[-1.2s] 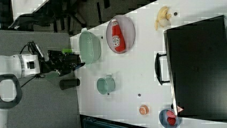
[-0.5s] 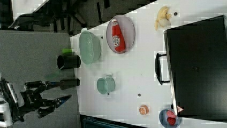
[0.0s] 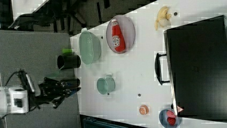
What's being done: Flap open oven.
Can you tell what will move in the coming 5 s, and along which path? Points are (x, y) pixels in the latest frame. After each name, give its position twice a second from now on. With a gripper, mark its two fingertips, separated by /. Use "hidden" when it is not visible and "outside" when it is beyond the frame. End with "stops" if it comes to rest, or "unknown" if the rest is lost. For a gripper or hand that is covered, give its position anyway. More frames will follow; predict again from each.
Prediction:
blue oven door with black handle: (166, 68) (166, 68) (166, 68) (166, 68) (166, 68) (166, 68) (164, 68) (163, 68) (162, 68) stops
black robot gripper: (81, 88)/(78, 85) (104, 87)/(101, 85) (127, 85)/(124, 83) (144, 78)/(140, 78) (160, 71)/(157, 72) (166, 70)/(161, 71) (163, 71)/(158, 71) (160, 71)/(155, 72) (156, 72)/(153, 73) (153, 73)/(150, 73) (143, 69)/(141, 70)

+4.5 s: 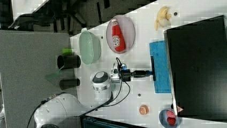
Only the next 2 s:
black robot gripper: (153, 73)/(150, 74) (144, 69)/(142, 70) (133, 66)/(131, 67) (105, 69)/(101, 67) (81, 72)/(75, 68)

